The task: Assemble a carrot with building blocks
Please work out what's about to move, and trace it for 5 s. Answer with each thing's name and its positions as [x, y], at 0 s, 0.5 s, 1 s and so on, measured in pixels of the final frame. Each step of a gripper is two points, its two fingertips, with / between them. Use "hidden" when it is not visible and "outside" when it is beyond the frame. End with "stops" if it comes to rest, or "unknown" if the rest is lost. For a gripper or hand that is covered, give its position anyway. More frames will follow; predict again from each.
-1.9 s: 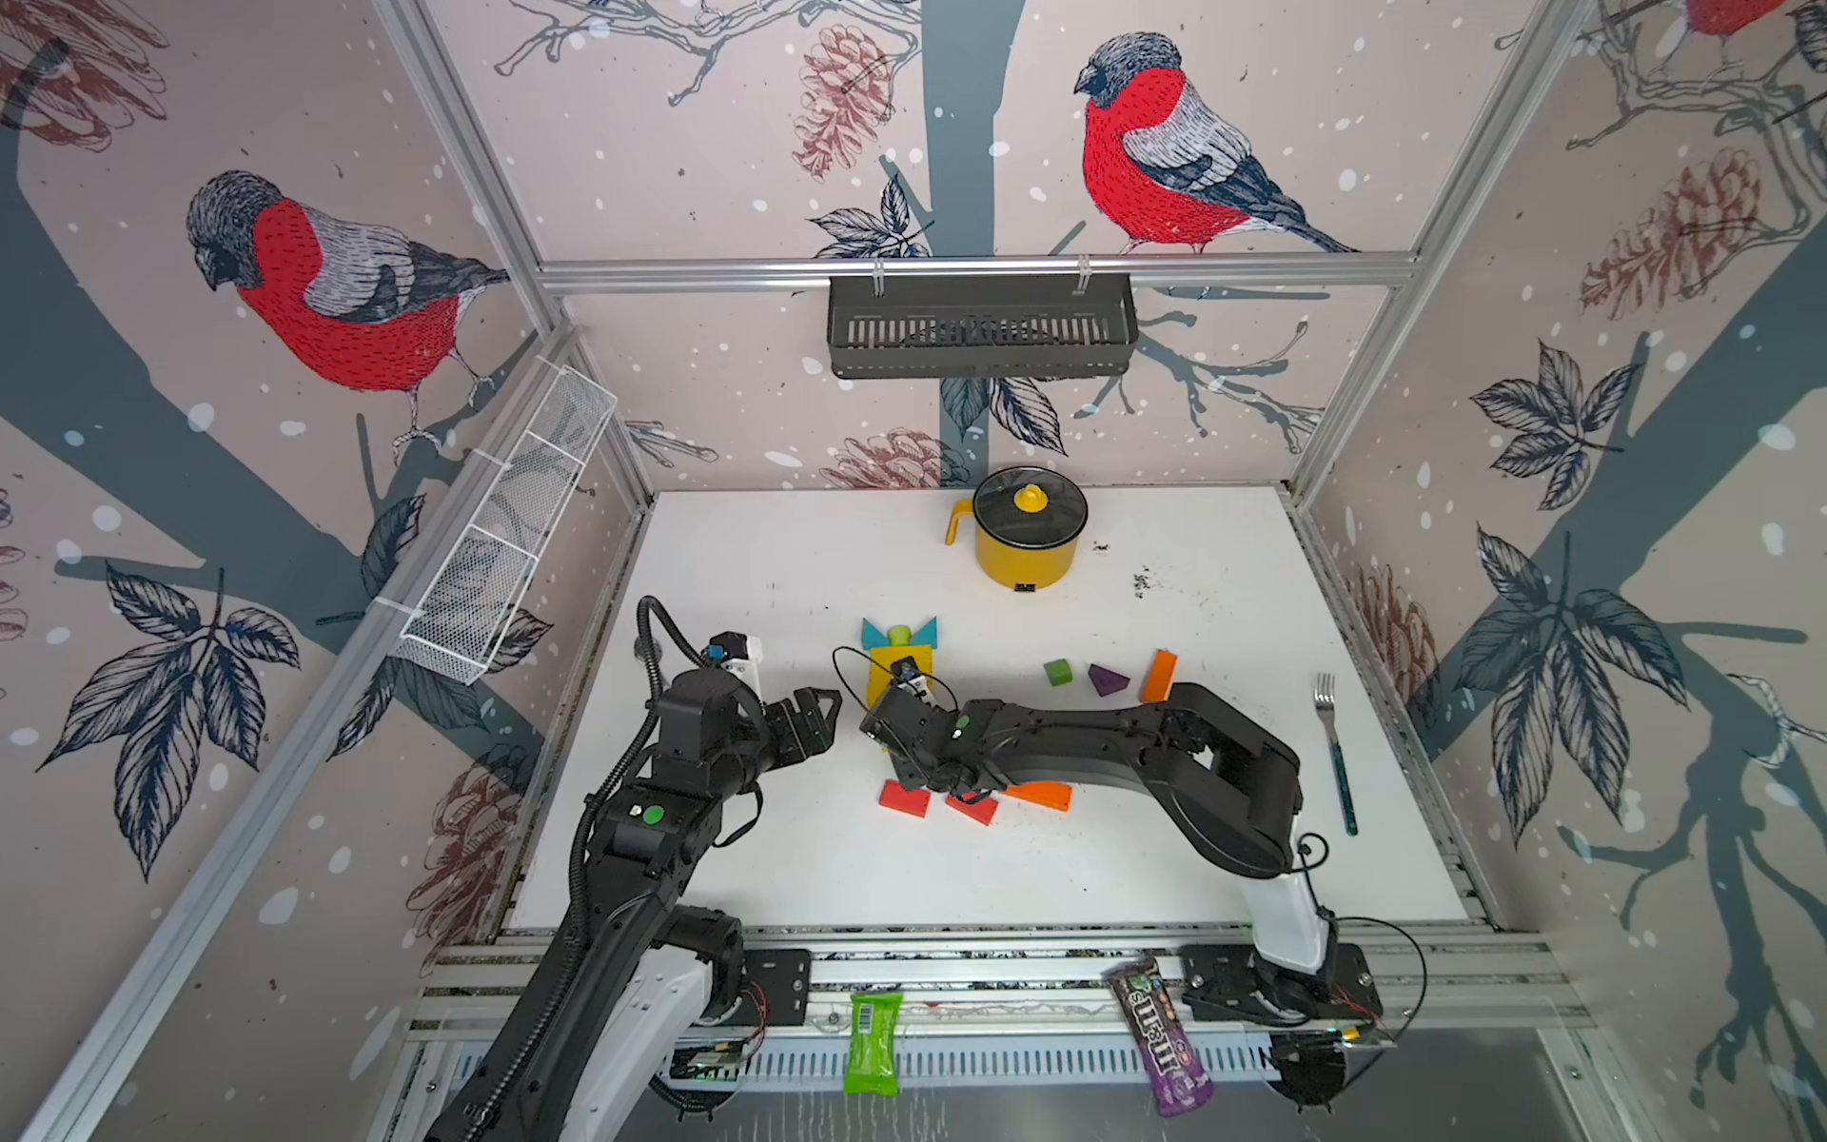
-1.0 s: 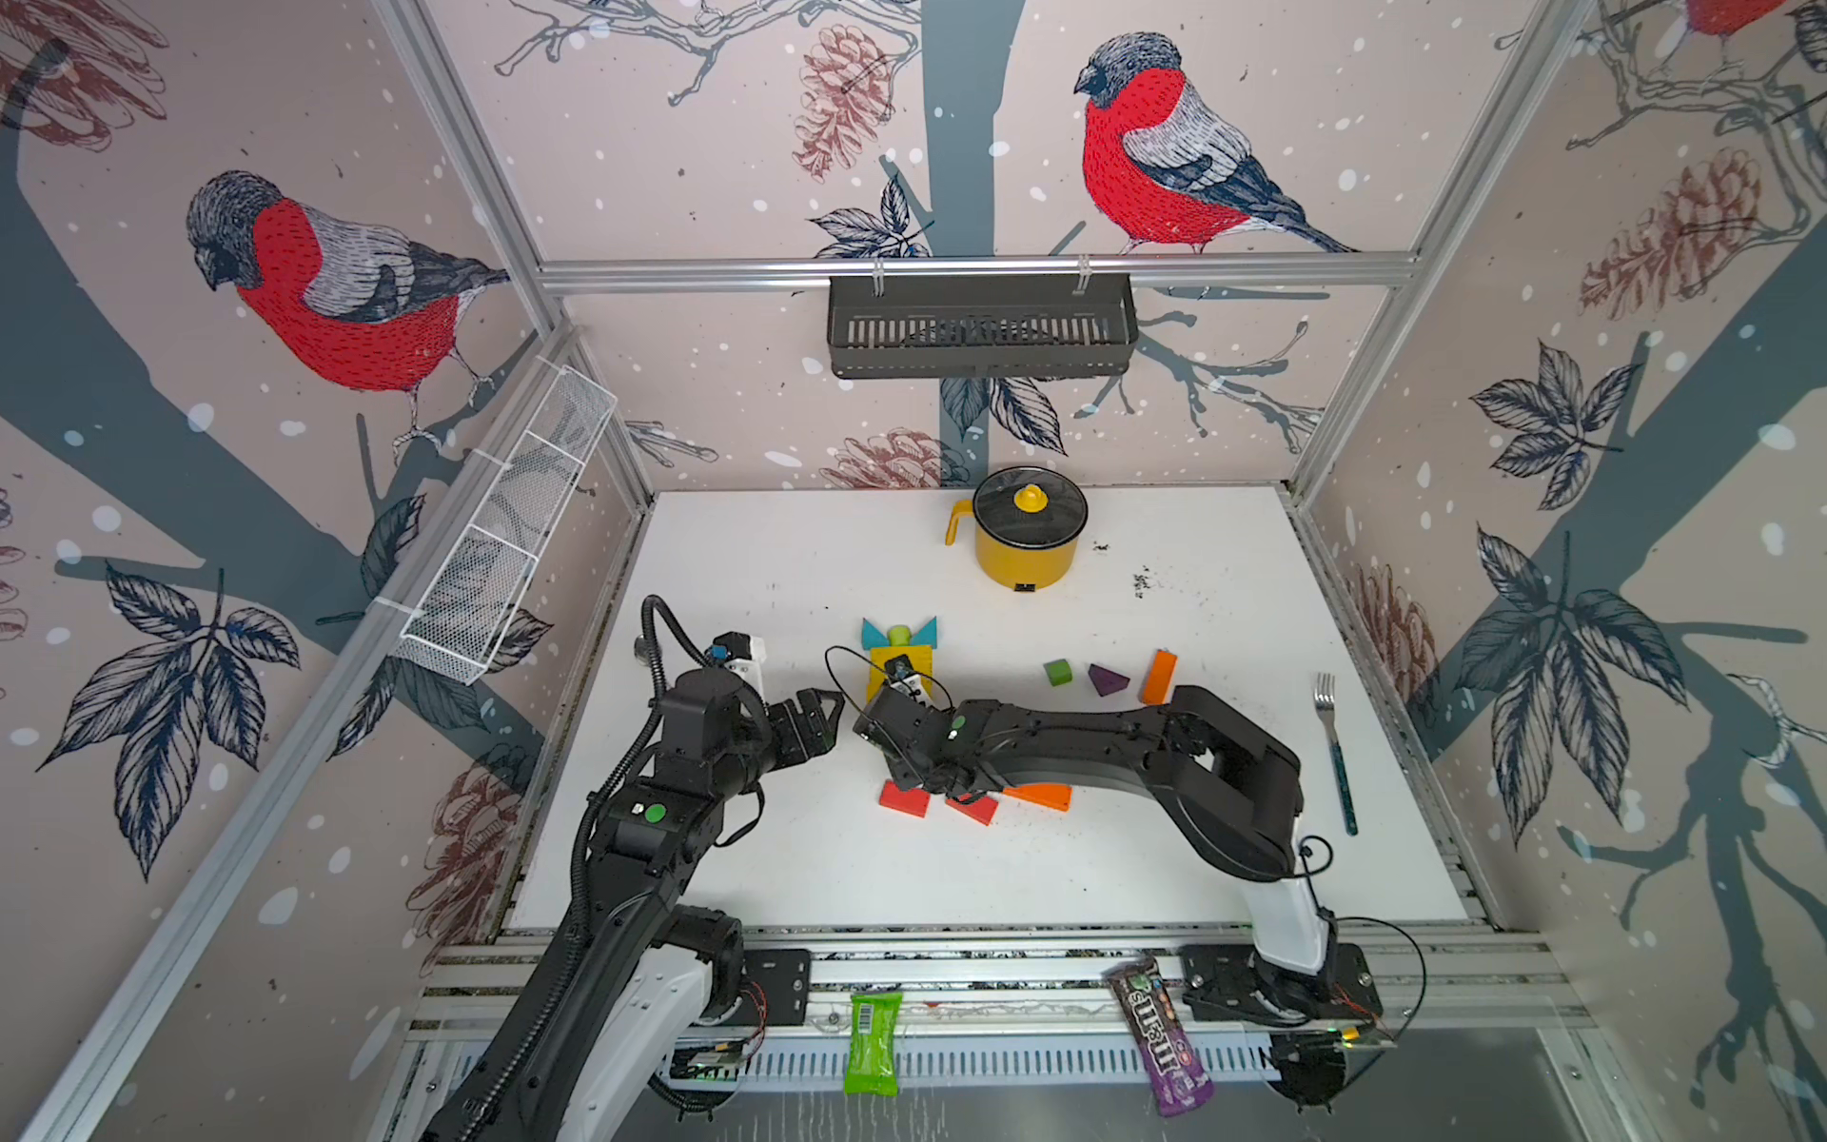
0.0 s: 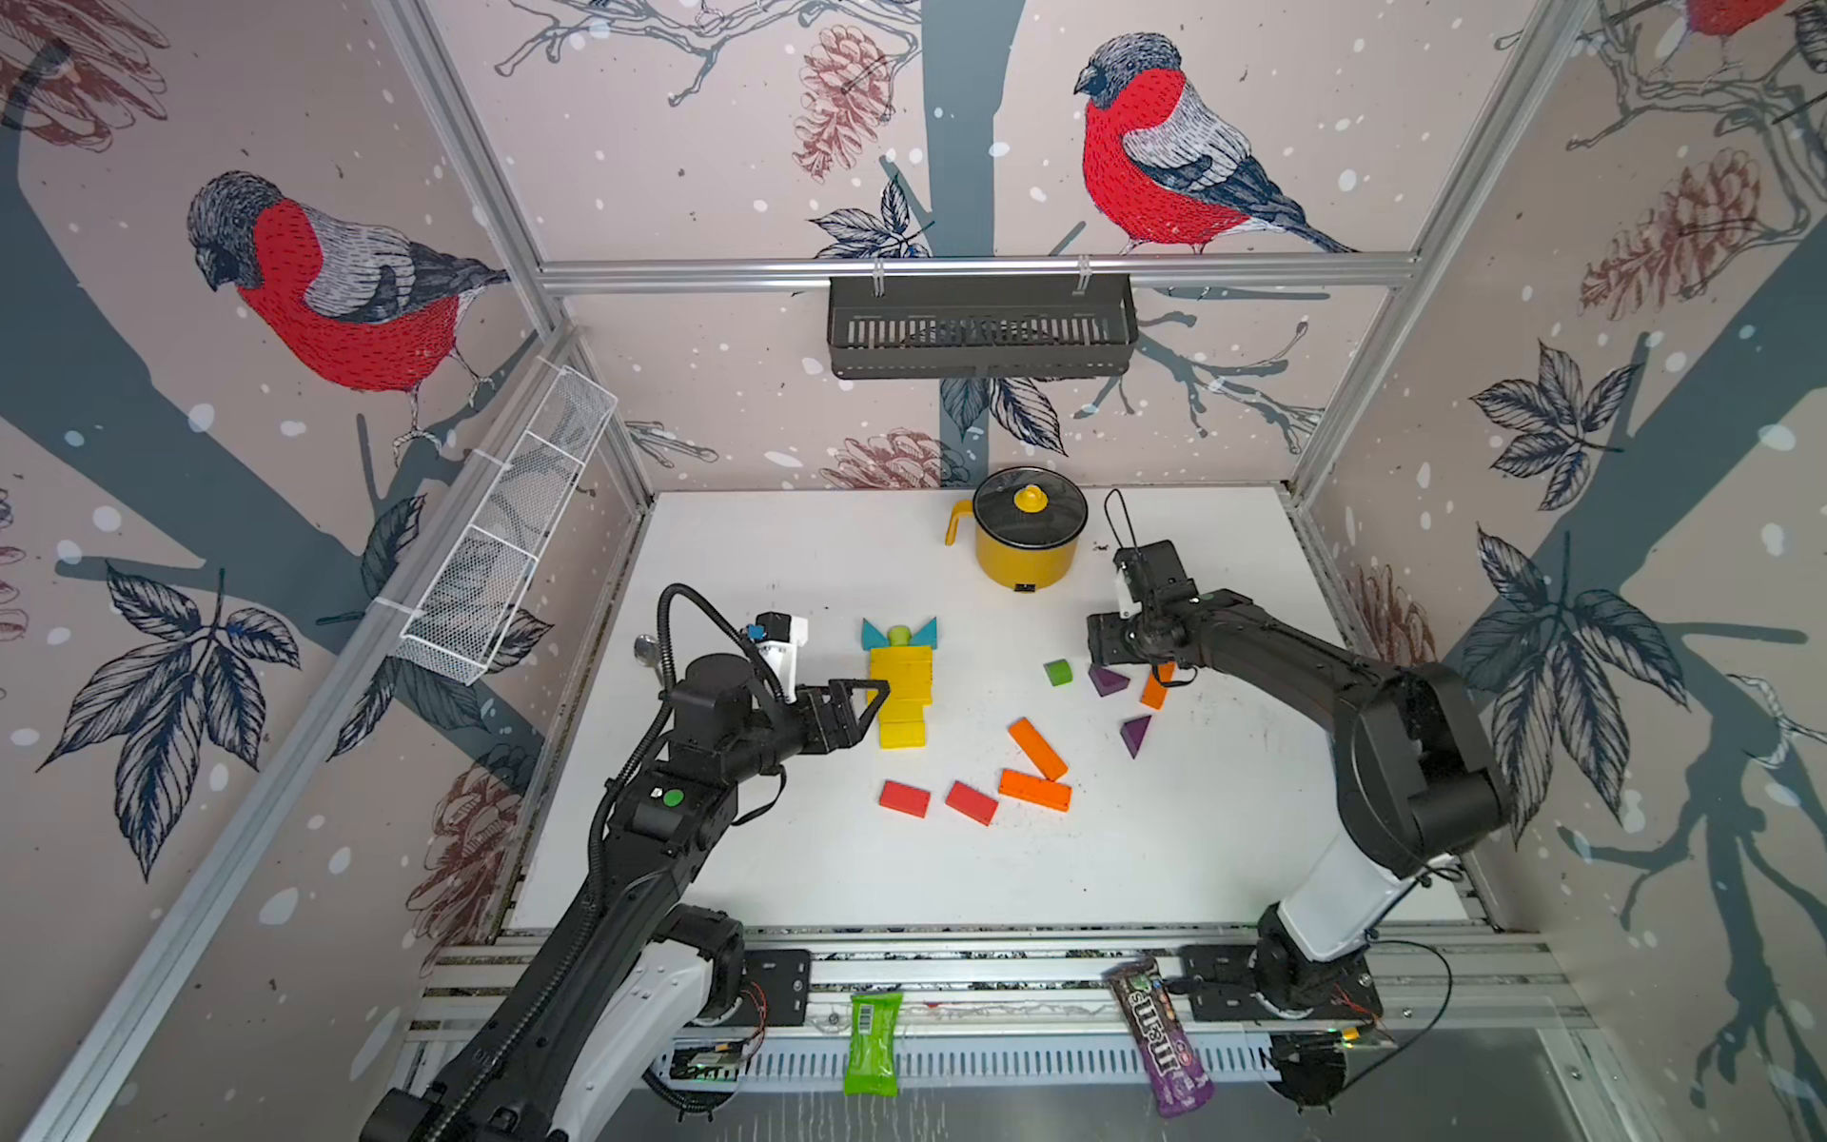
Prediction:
purple triangular block: [1108, 679] [1108, 679] hidden hidden hidden hidden hidden hidden [1002, 642] stops
robot's left gripper: [842, 691]/[886, 686] [858, 660]/[898, 641] [882, 654]/[921, 631] [892, 624]/[931, 603] [898, 601]/[940, 586] [849, 620]/[889, 598] [839, 627]/[875, 599] [840, 620]/[875, 593] [889, 625]/[921, 604] [903, 630]/[936, 611] [904, 632]/[936, 612]
robot's right gripper: [1090, 645]/[1139, 642] [1070, 677]/[1110, 672] [1076, 685]/[1107, 681] [1079, 685]/[1107, 681] [1086, 689]/[1105, 686] [1030, 664]/[1048, 656] [993, 652]/[1008, 642] [982, 657]/[1012, 635] [1037, 661]/[1076, 645] [1059, 681]/[1101, 669] [1074, 665]/[1113, 659]

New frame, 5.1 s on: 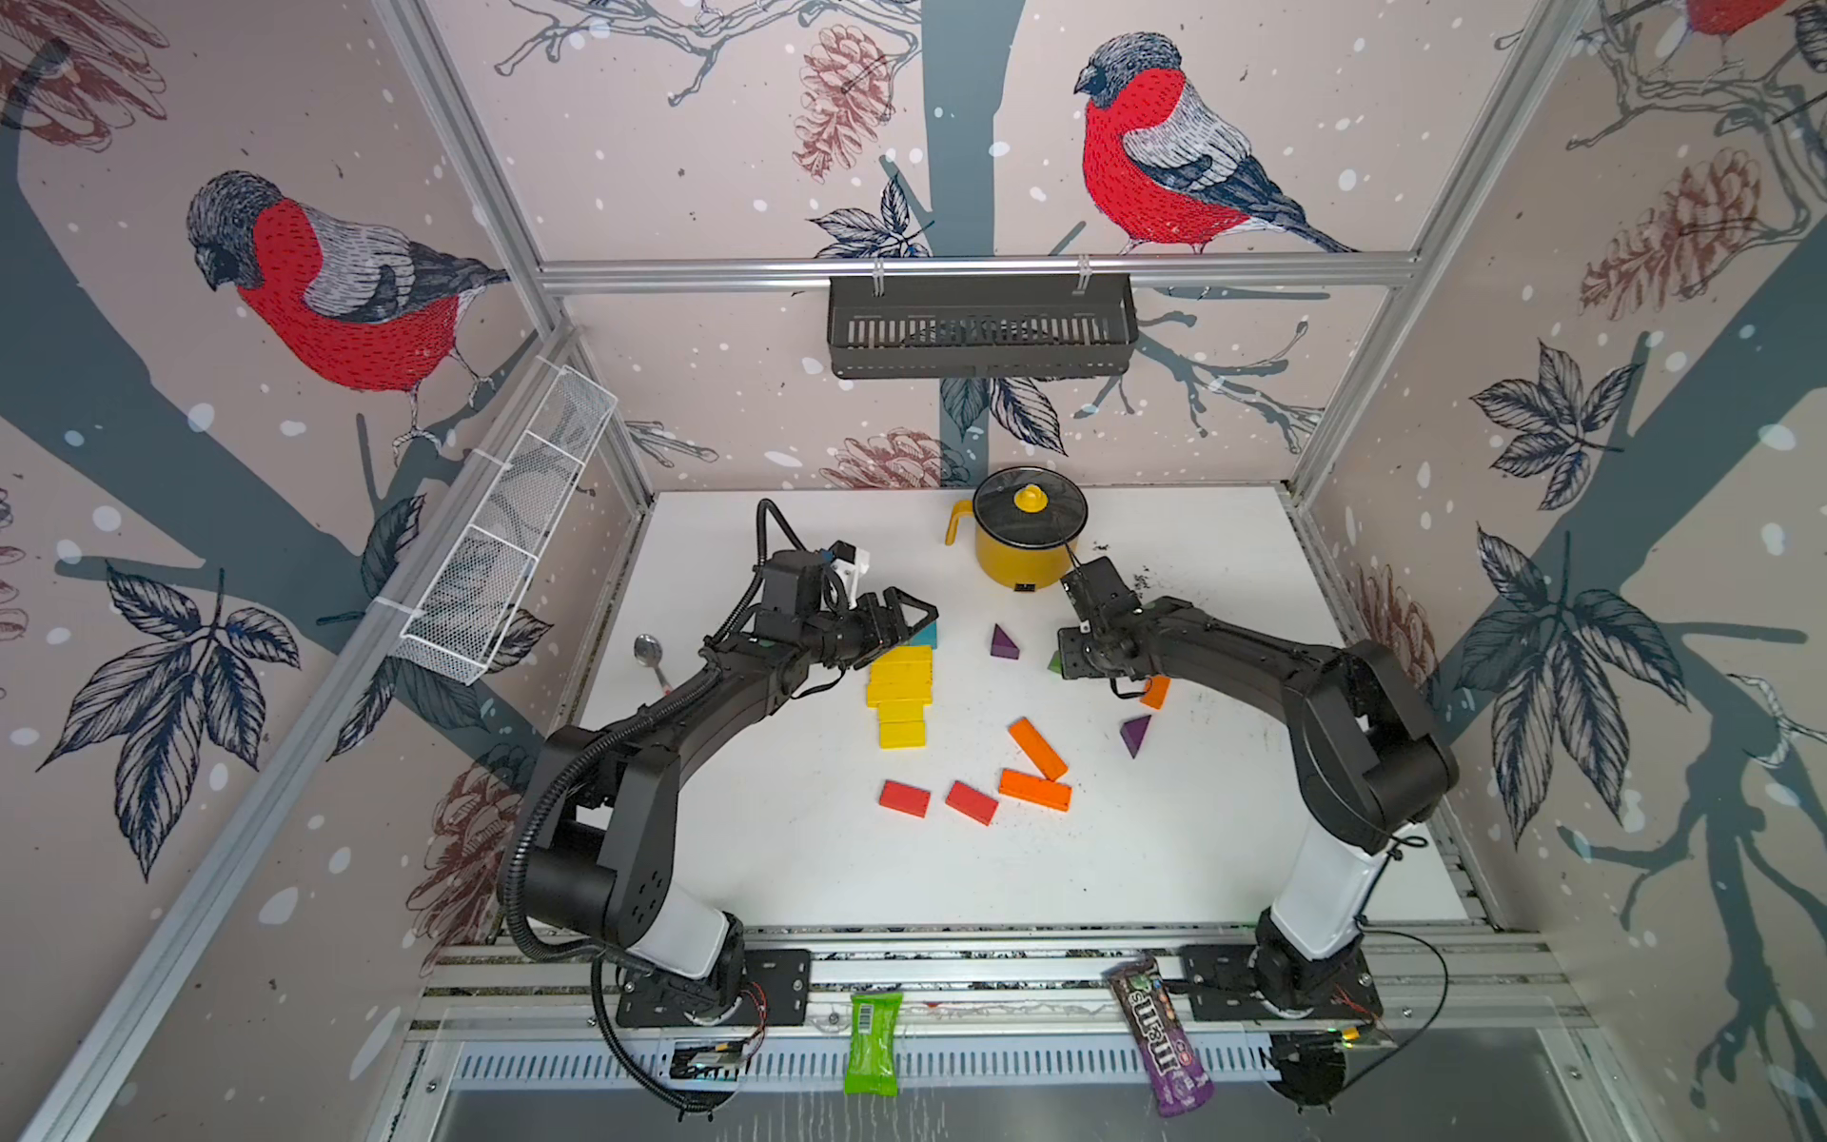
robot's right gripper: [1066, 658]/[1105, 656] [1049, 655]/[1085, 663] [1047, 659]/[1072, 664] [1044, 656]/[1067, 659] [1034, 646]/[1057, 649] [1023, 637]/[1050, 640] [1031, 647]/[1051, 648] [1025, 642]/[1053, 644] [1034, 633]/[1057, 636] [1030, 642]/[1049, 643] [1026, 624]/[1054, 624]

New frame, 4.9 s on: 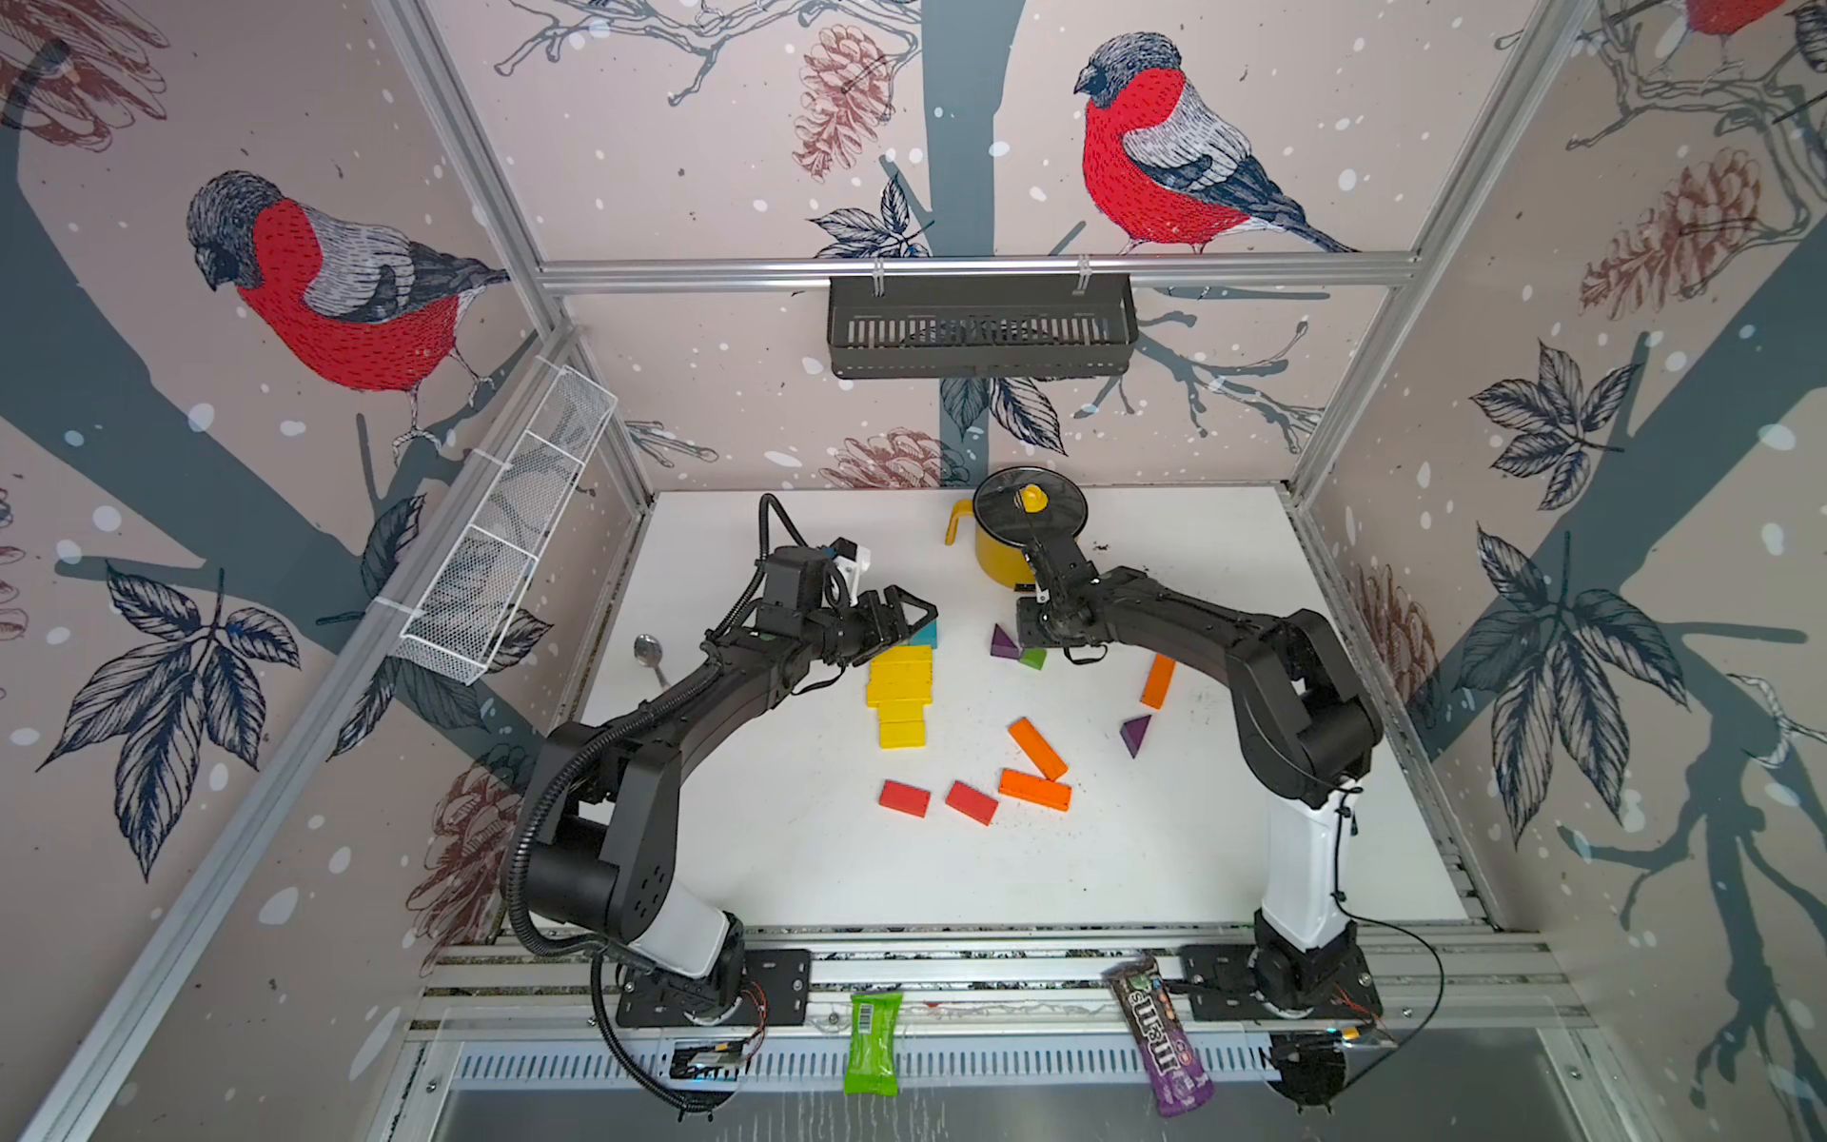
robot's left gripper: [903, 631]/[935, 612] [903, 631]/[936, 612] [903, 631]/[935, 612] [903, 631]/[935, 612] [903, 632]/[936, 613] [903, 632]/[936, 613] [904, 632]/[936, 613] [904, 632]/[936, 613] [904, 633]/[936, 614] [920, 641]/[952, 623] [974, 674]/[1009, 665]
robot's right gripper: [1021, 629]/[1050, 629] [1037, 664]/[1062, 662] [1037, 670]/[1062, 667] [1032, 669]/[1058, 666] [1030, 666]/[1057, 662] [1031, 660]/[1057, 657] [1050, 650]/[1077, 649] [1046, 653]/[1074, 651] [1044, 650]/[1074, 648] [1081, 638]/[1124, 641] [1118, 715]/[1167, 727]

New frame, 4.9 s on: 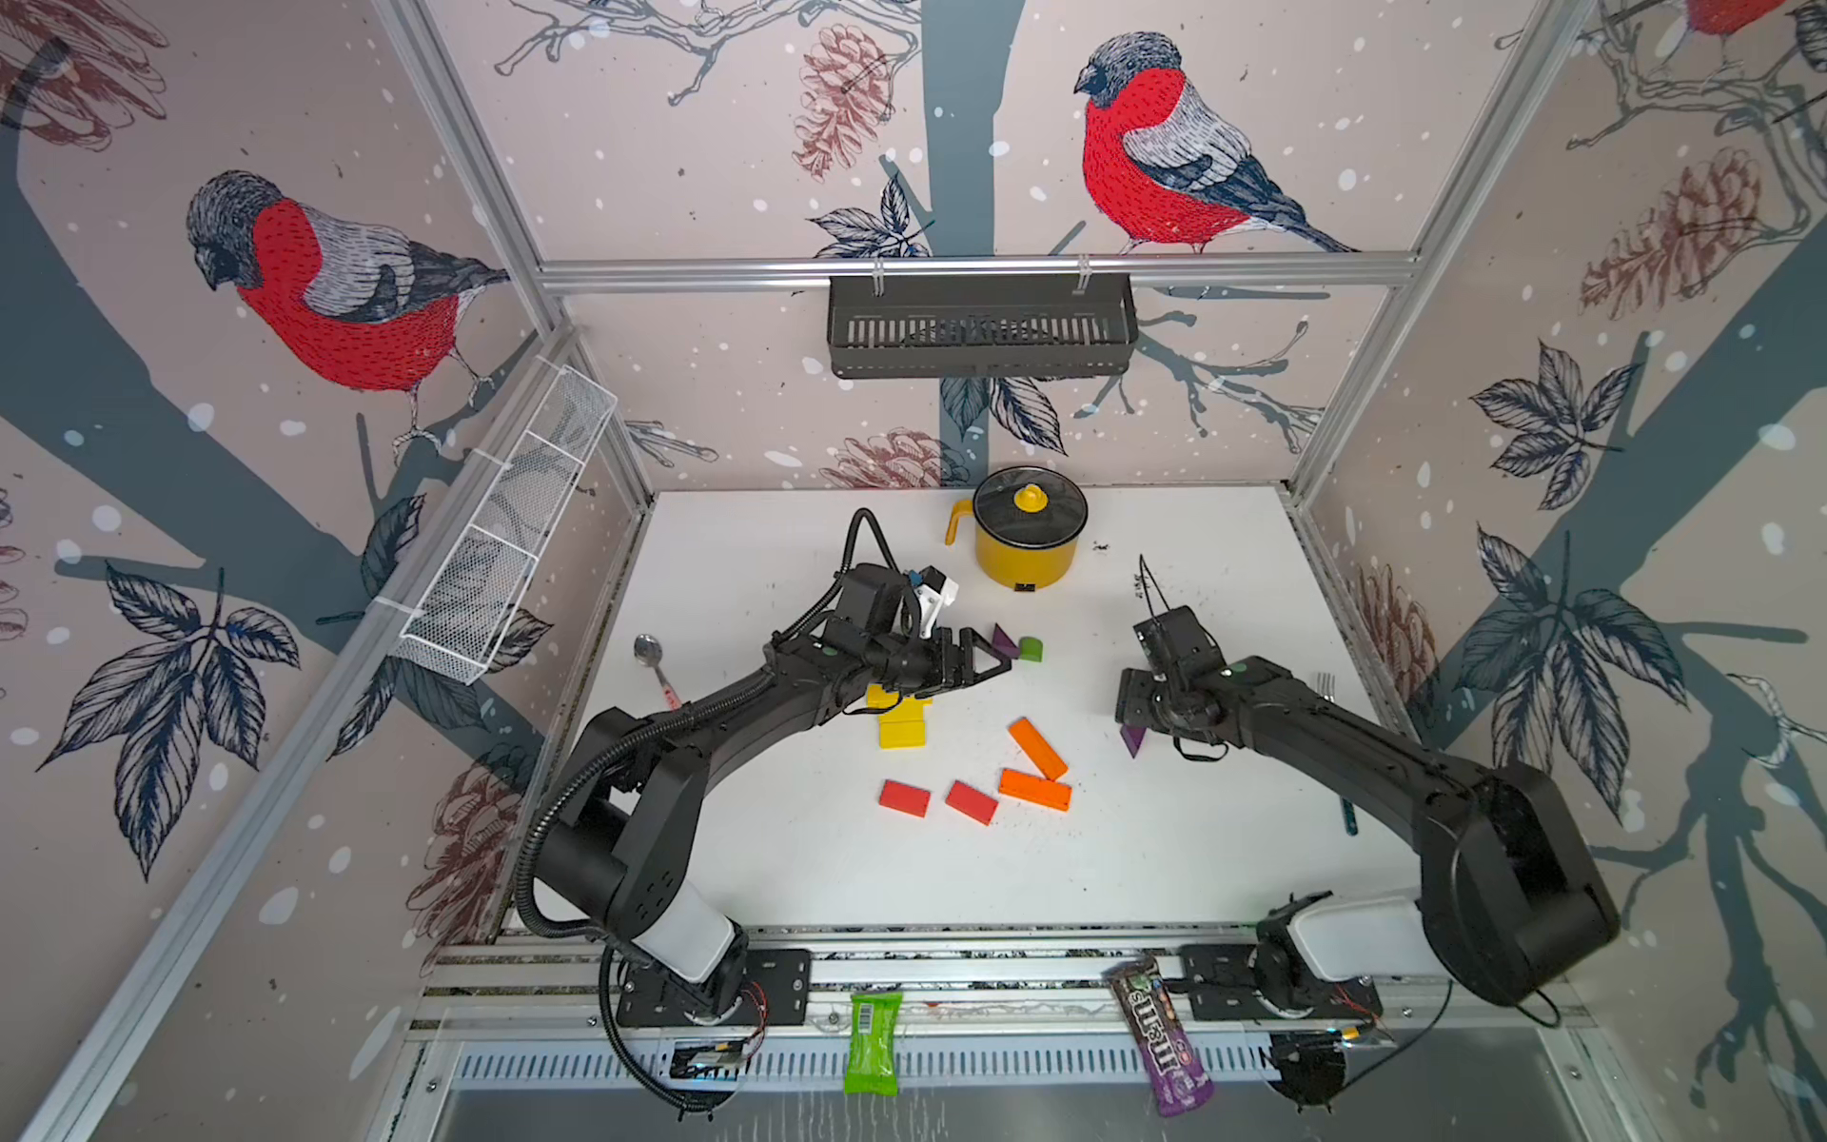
robot's right gripper: [1124, 702]/[1173, 715] [1097, 709]/[1139, 718] [1052, 701]/[1098, 702] [1083, 713]/[1145, 719] [1087, 720]/[1139, 730] [1087, 727]/[1133, 735] [1087, 723]/[1127, 729] [1082, 704]/[1122, 706] [1062, 663]/[1099, 657] [1042, 658]/[1078, 646] [1054, 651]/[1093, 639]

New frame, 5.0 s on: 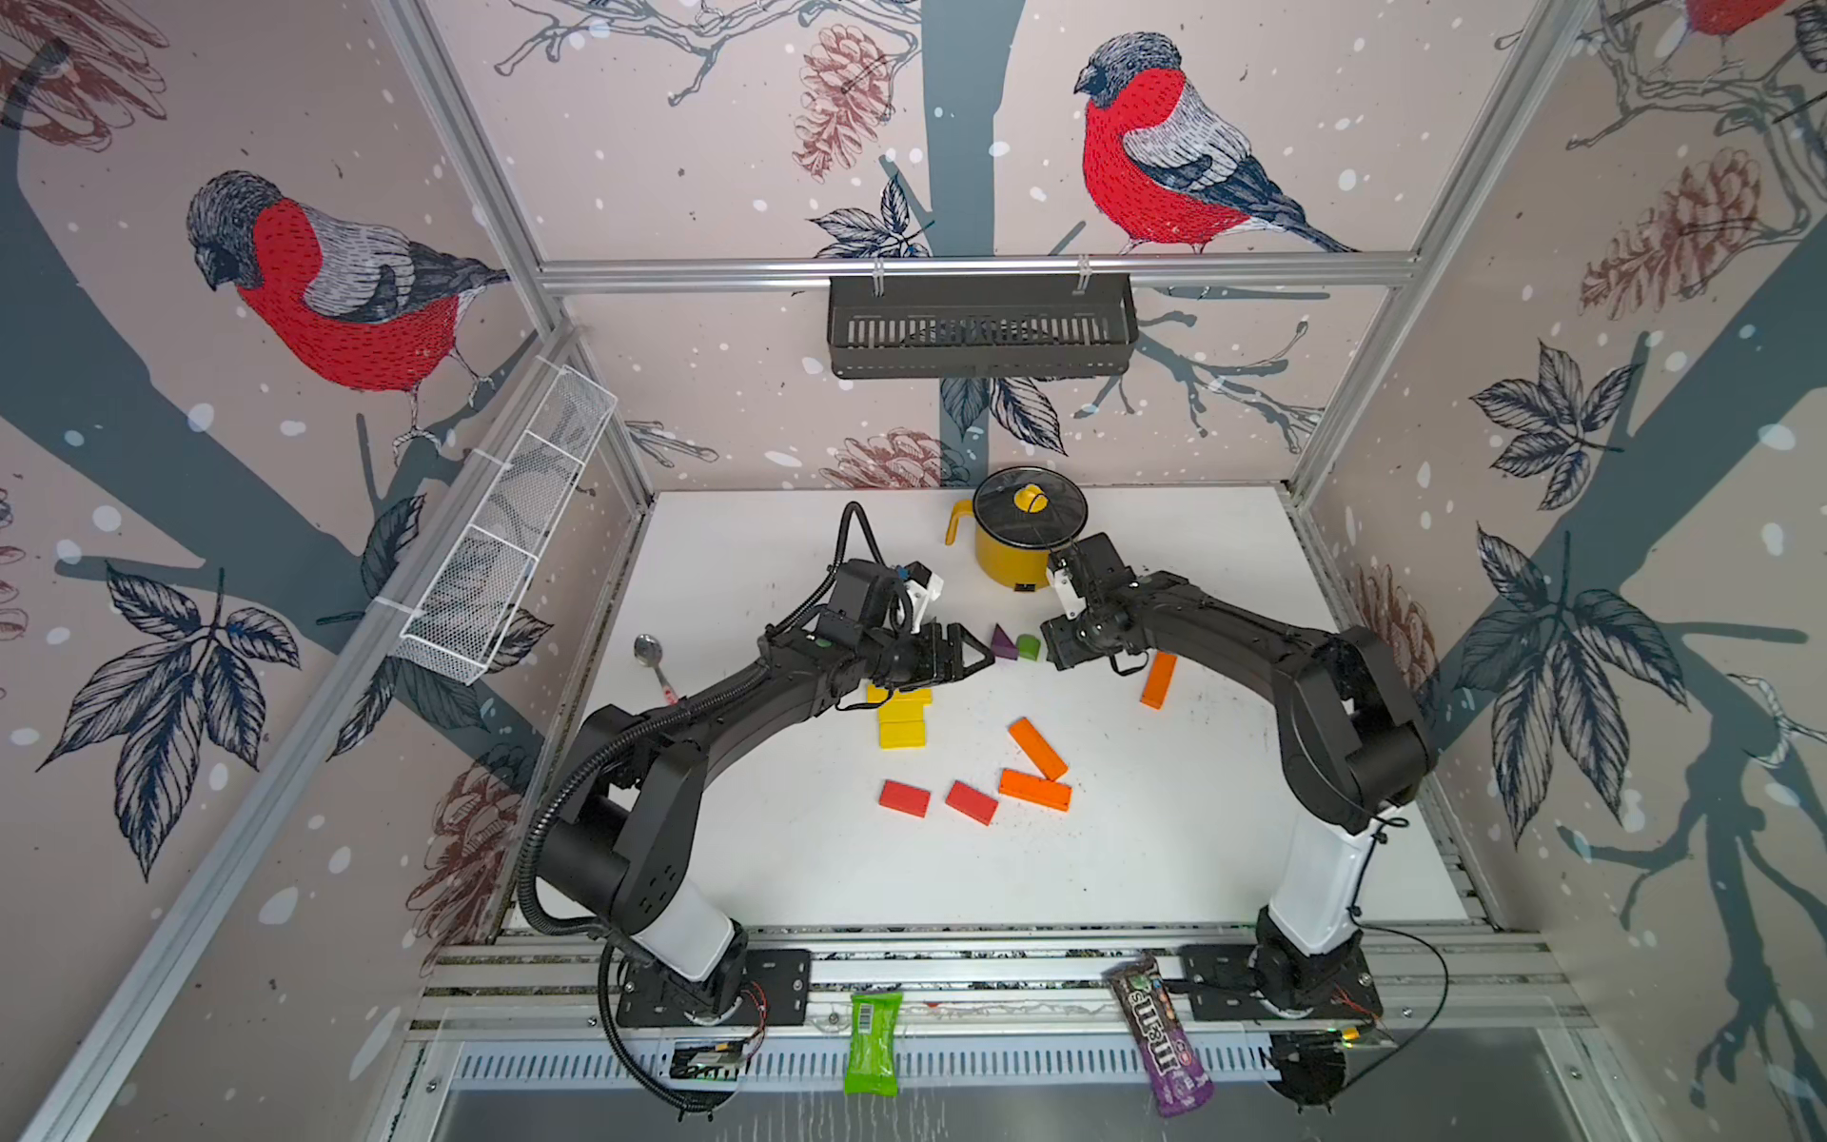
robot's right gripper: [1052, 650]/[1091, 637] [1032, 628]/[1082, 622] [1022, 635]/[1076, 625] [1024, 640]/[1077, 630] [1053, 621]/[1096, 617] [1091, 641]/[1124, 644] [1077, 646]/[1111, 649] [1076, 643]/[1110, 646] [1047, 625]/[1095, 625] [1035, 628]/[1085, 625] [1031, 631]/[1082, 626]

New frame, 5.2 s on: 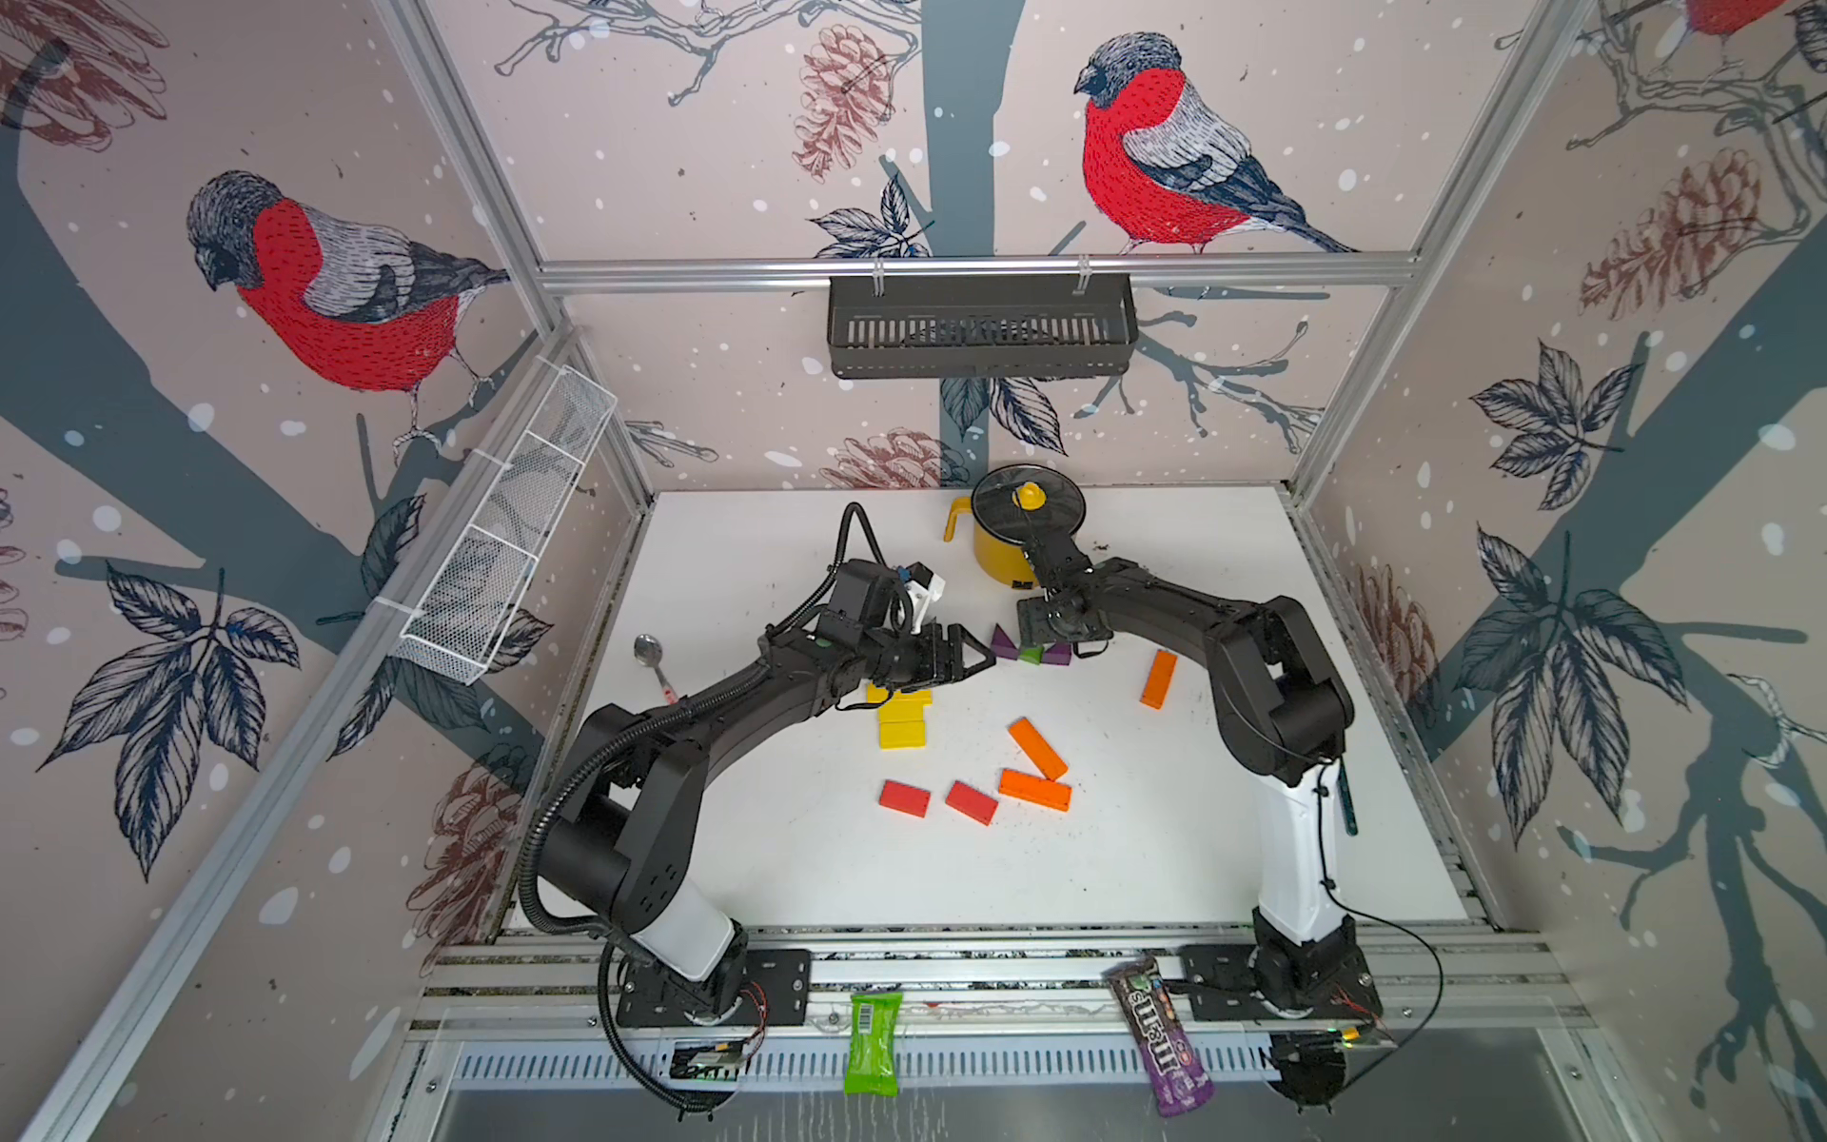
robot's left gripper: [958, 668]/[994, 660] [958, 668]/[994, 659] [958, 667]/[994, 659] [958, 667]/[994, 658] [958, 667]/[994, 658] [958, 667]/[994, 658] [958, 667]/[994, 658] [958, 667]/[994, 659] [978, 684]/[1015, 678] [1000, 702]/[1038, 700] [991, 690]/[1028, 688]
robot's right gripper: [1030, 630]/[1082, 626] [1029, 630]/[1085, 624] [1038, 671]/[1099, 663] [1037, 669]/[1097, 663] [1041, 664]/[1101, 659] [1035, 665]/[1095, 658] [1038, 665]/[1097, 659] [1062, 645]/[1120, 645] [1149, 662]/[1200, 681] [1150, 677]/[1174, 687] [1136, 664]/[1155, 669]

